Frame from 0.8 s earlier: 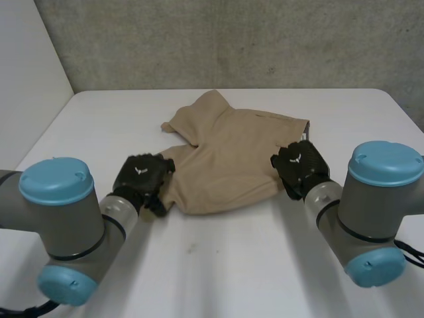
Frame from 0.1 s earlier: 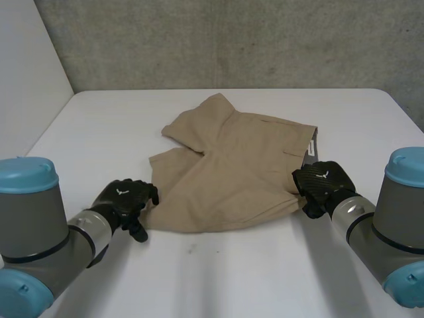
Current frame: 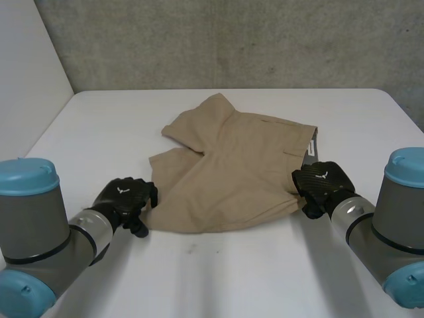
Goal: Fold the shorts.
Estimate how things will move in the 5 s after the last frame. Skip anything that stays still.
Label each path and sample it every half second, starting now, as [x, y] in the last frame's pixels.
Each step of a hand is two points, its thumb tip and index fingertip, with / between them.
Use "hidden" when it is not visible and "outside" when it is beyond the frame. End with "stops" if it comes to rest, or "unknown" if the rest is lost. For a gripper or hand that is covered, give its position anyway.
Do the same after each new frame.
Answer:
khaki shorts: [231, 169] [231, 169] [232, 166] [232, 165] [235, 208] [252, 205] [256, 182] [256, 173] [259, 177] [268, 185] [252, 190]
left black-gloved robot hand: [144, 234]/[154, 205] [162, 232]/[173, 212] [151, 225]/[161, 201] [142, 212]/[150, 199] [125, 280]/[141, 262] [152, 197]/[166, 184] [181, 148]/[194, 114] [184, 168]/[196, 116] [173, 204]/[186, 146] [168, 206]/[181, 149] [163, 183]/[174, 123]
right black-gloved robot hand: [307, 211]/[301, 192] [306, 212]/[300, 194] [303, 215]/[296, 197] [303, 214]/[297, 197] [337, 258]/[316, 237] [348, 209]/[331, 187] [339, 160]/[327, 120] [335, 181]/[326, 144] [349, 204]/[342, 181] [332, 169]/[319, 150] [273, 159]/[250, 113]

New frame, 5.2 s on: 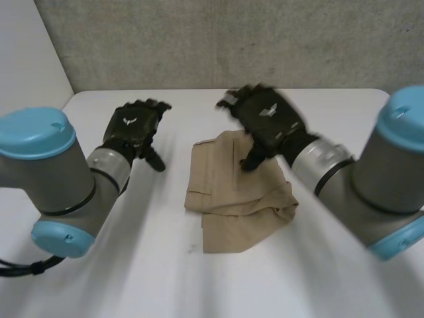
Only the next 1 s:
khaki shorts: [238, 192] [242, 195] [246, 200]
left black-gloved robot hand: [161, 168]/[170, 107] [196, 196]/[203, 143] [210, 213]/[213, 162]
right black-gloved robot hand: [246, 166]/[219, 104] [257, 186]/[238, 137] [268, 203]/[246, 160]

